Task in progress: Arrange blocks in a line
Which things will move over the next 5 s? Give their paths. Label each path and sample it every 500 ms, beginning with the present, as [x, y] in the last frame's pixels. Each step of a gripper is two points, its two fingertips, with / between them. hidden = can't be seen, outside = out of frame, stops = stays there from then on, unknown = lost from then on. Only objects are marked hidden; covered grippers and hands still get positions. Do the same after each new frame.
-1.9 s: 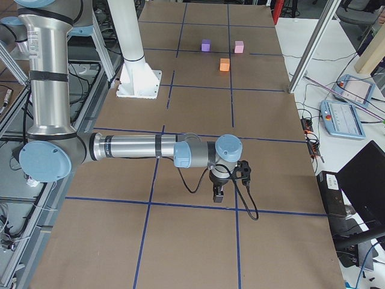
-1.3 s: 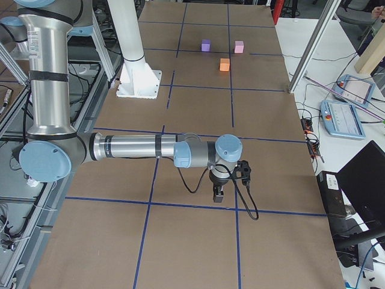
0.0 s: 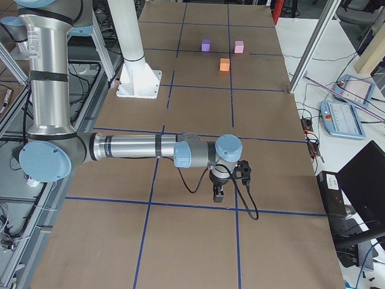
orange block: [224, 64] [224, 64] [224, 64] [224, 64] [224, 64] [224, 64] [224, 64] [225, 63] [227, 61] [228, 60] [226, 51]
robot's left gripper: outside outside/[225, 2] [227, 23]/[225, 28] [223, 44]/[222, 50] [221, 52]/[221, 59] [220, 56]/[220, 64] [221, 59]/[221, 67] [221, 62]/[221, 69] [220, 64]/[220, 70] [223, 61]/[223, 66] [226, 44]/[226, 48]

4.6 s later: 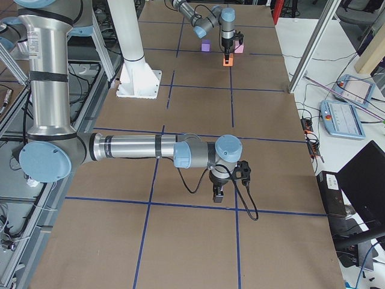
orange block: [228, 60] [226, 50] [223, 40] [223, 37] [224, 39] [223, 42] [222, 45] stops
robot's left gripper: [224, 60]/[224, 64] [225, 42]/[226, 46] [218, 36]/[218, 40] [218, 39]/[218, 42] [219, 42]/[219, 45] [217, 46]/[218, 49] stops

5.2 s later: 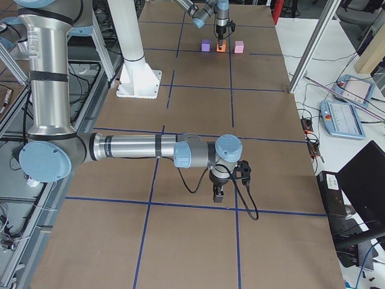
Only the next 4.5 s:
robot's left gripper: [216, 45]/[216, 51] [217, 42]/[217, 48] [223, 28]/[223, 33] [225, 19]/[225, 25] [227, 4]/[225, 9] outside outside stops

